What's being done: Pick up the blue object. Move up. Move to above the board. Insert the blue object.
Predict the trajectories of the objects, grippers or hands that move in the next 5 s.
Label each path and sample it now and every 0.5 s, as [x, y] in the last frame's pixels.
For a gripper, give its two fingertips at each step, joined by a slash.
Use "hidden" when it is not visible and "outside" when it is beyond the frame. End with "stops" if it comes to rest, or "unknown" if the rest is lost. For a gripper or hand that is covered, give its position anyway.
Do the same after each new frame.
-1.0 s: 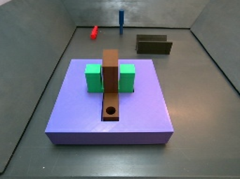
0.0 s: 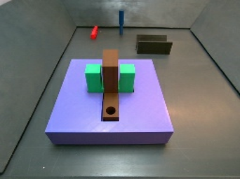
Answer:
blue peg: [121, 21] [121, 21] [121, 21] [121, 21] [121, 21] [122, 20] [124, 19] [125, 17] [123, 3] hidden hidden
gripper: outside [137, 5]/[116, 4] [133, 8]/[113, 7] [131, 15]/[112, 14] [126, 16]/[118, 15] [127, 17]/[118, 17] [127, 17]/[118, 16] [130, 12]/[121, 12] outside outside outside

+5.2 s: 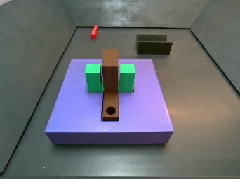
blue peg: hidden hidden hidden [111, 12] [107, 38] [107, 63] [107, 71] [107, 78] [109, 84] [112, 88] [112, 92]
gripper: outside outside outside outside [122, 19]/[92, 19] [121, 56]/[94, 56] [121, 64]/[95, 63] [119, 71]/[94, 70] [119, 78]/[95, 76] [124, 82]/[101, 80] [126, 84]/[103, 83]

